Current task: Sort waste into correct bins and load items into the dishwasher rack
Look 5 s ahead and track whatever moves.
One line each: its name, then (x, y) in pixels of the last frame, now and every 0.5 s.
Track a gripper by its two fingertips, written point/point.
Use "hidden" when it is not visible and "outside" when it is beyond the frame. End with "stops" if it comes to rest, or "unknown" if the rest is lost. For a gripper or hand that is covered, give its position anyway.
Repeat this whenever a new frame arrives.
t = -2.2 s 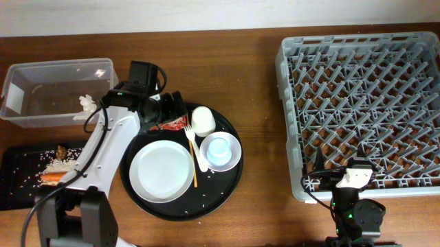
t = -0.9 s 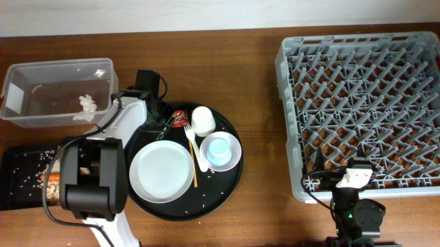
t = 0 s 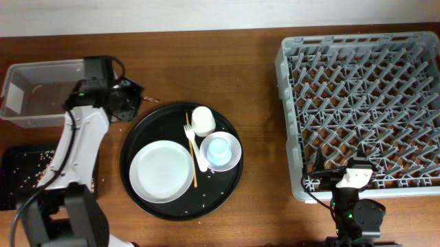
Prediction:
red snack wrapper: (142, 98) (65, 92) (74, 94) stops
light blue cup: (219, 150) (219, 150) (219, 150) (219, 150) (219, 150) (219, 150) (219, 150) (219, 150) (219, 151) (219, 152) (280, 139)
robot's left gripper: (142, 97)/(142, 97) (60, 92)/(60, 92) (67, 107)/(74, 83) (94, 156)/(106, 130) (101, 199)/(119, 174) (97, 184)/(115, 152) (95, 181)/(113, 149) stops
robot's right gripper: (320, 148)/(358, 149) (320, 148)/(358, 149) (320, 148)/(358, 149) (320, 148)/(358, 149) (320, 148)/(358, 149) (305, 149)/(337, 139) (292, 161)/(310, 141) (238, 139)/(270, 122) (205, 152)/(233, 136) (207, 151)/(230, 139) (214, 149)/(228, 143)

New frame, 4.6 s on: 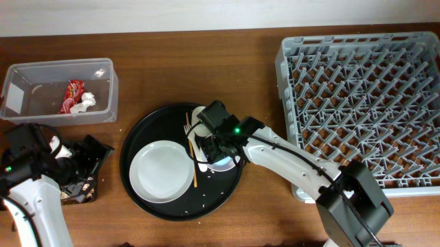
light blue cup: (219, 152) (295, 135) (372, 119) (412, 117) (405, 130) (406, 132) (406, 132) (406, 132) (406, 132) (400, 130) (400, 130)
white cup: (203, 121) (203, 121) (203, 121) (203, 121) (203, 121) (203, 121) (204, 123) (243, 73) (439, 110) stops
robot's right gripper: (208, 151)/(230, 140) (214, 149)/(228, 144) (322, 82)/(341, 86) (420, 104)/(436, 116) (390, 69)/(421, 88) (187, 115)/(214, 101) (193, 120)/(212, 112) (241, 61)/(264, 59) outside outside outside

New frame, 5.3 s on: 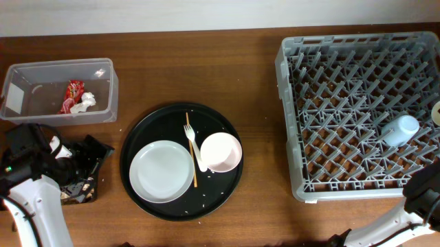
white cup: (439, 113) (439, 113) (437, 102) (432, 92) (431, 92) (430, 101) (415, 101) (401, 100) (396, 100) (397, 100) (392, 99)
robot's right gripper: outside outside outside (436, 79)/(437, 79) outside (435, 95)/(437, 95) (389, 91)/(403, 89) (427, 91)/(427, 91) (407, 95)/(407, 95) (409, 88)/(410, 89) (405, 90)/(406, 91)

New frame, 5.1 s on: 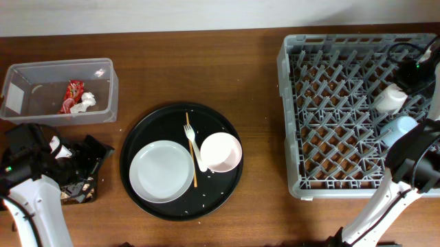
pink bowl: (221, 152) (221, 152) (221, 152) (221, 152) (220, 151) (251, 133) (303, 112) (351, 121) (361, 116) (363, 114) (372, 121)
robot's right gripper: (397, 86)/(398, 87) (316, 38)/(338, 45) (194, 135)/(224, 127) (197, 149)/(211, 147) (200, 151)/(208, 150) (205, 148)/(206, 148) (305, 91)/(305, 91) (351, 111)/(351, 111) (375, 108)/(375, 109) (374, 102)/(374, 103) (378, 113)/(378, 120)

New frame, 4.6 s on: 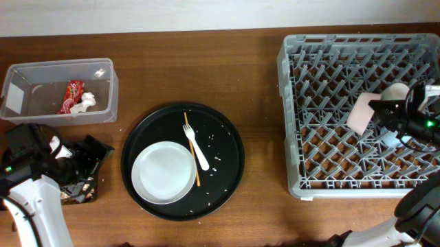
pink bowl: (363, 113) (375, 123) (375, 146) stops
white plastic fork: (196, 147) (196, 147) (196, 147) (196, 147) (196, 147) (197, 146) (203, 143) (206, 141) stops
robot's right gripper: (370, 103)/(370, 103) (383, 112)/(384, 124) (385, 101)/(406, 124) (211, 124)/(243, 115) (197, 142)/(217, 135) (195, 151)/(214, 143) (205, 143)/(205, 143) (202, 128)/(211, 125) (196, 134)/(207, 130) (203, 132)/(205, 131) (203, 129)/(218, 125)

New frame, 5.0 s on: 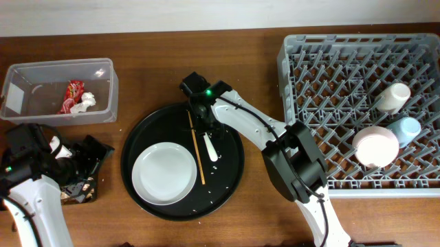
white plastic fork: (207, 138) (207, 138) (216, 129) (263, 89) (318, 72) hidden hidden hidden hidden hidden hidden
wooden chopstick: (197, 148) (197, 148) (197, 148) (197, 148) (197, 148) (197, 148) (197, 148) (201, 144) (223, 125) (245, 107) (287, 92)
pale grey plate: (164, 174) (164, 174) (164, 174) (164, 174) (164, 174) (164, 174) (164, 174) (164, 173) (162, 168) (159, 164) (159, 163)
robot's right gripper: (203, 129)/(218, 125) (199, 126)/(206, 124) (200, 123)/(205, 122) (276, 61)/(282, 61) (310, 57)/(317, 57) (287, 71)/(309, 71) (194, 103)/(213, 97) (190, 132)/(202, 128) (197, 134)/(198, 133) (227, 100)/(228, 100) (314, 68)/(314, 68)

